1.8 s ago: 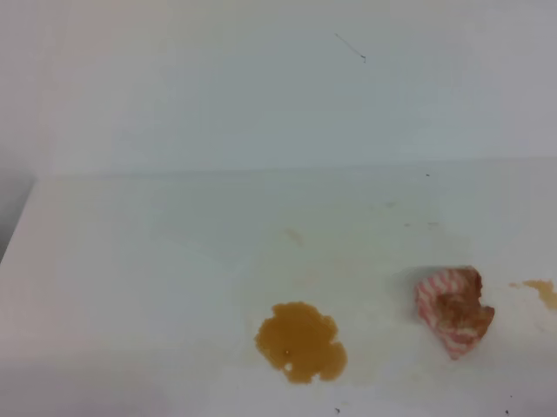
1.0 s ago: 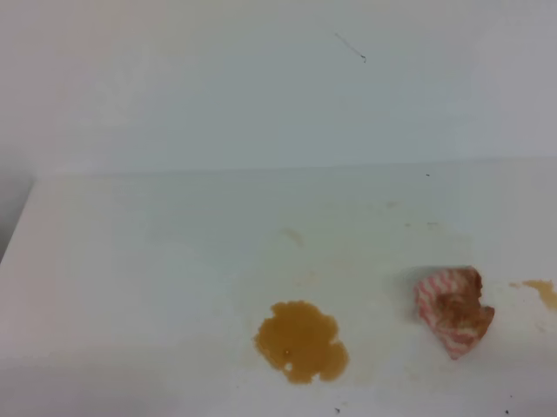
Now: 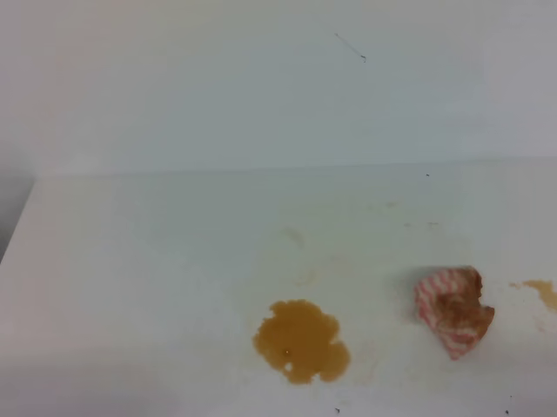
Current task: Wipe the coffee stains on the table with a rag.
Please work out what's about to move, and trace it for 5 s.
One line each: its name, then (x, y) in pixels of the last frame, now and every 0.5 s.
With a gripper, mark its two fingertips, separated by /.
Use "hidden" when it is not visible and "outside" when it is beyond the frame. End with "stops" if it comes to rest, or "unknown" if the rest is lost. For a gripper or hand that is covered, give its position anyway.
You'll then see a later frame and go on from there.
pink striped rag: (453, 309) (453, 309) (453, 309) (453, 309) (453, 309) (453, 309) (453, 309) (453, 309) (453, 309) (450, 311) (410, 287)
robot's right gripper: outside outside outside outside outside outside outside (483, 244)/(527, 236) (450, 289)/(507, 272) (442, 293)/(483, 277) (436, 261)/(439, 259)

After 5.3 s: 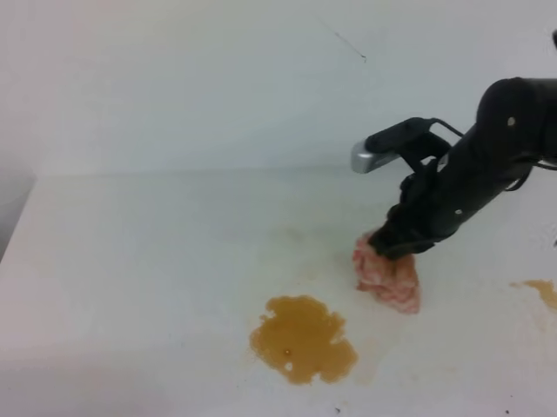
pink striped rag: (386, 272) (299, 328) (264, 355) (284, 349) (304, 343) (323, 335) (340, 325) (357, 316) (371, 309) (379, 308) (379, 308)
robot's right gripper: (380, 249)/(383, 247) (288, 323)/(291, 320) (249, 371)/(252, 367) (288, 306)/(291, 304) (308, 289)/(311, 286) (302, 353)/(304, 350) (312, 371)/(315, 368) (371, 315)/(374, 313) (384, 252)/(386, 251) (376, 242)/(403, 224) (451, 180)/(467, 166)

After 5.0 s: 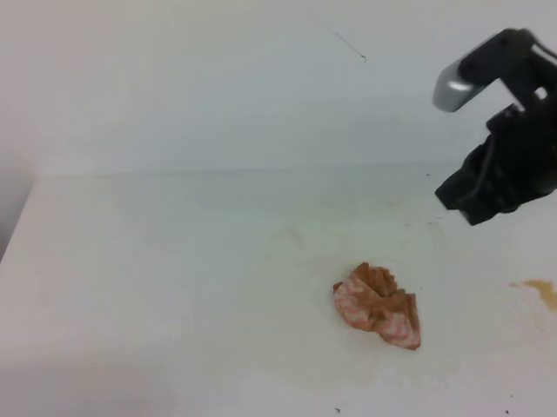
robot's right gripper: (451, 180)/(467, 166) outside outside outside outside outside outside outside outside outside outside

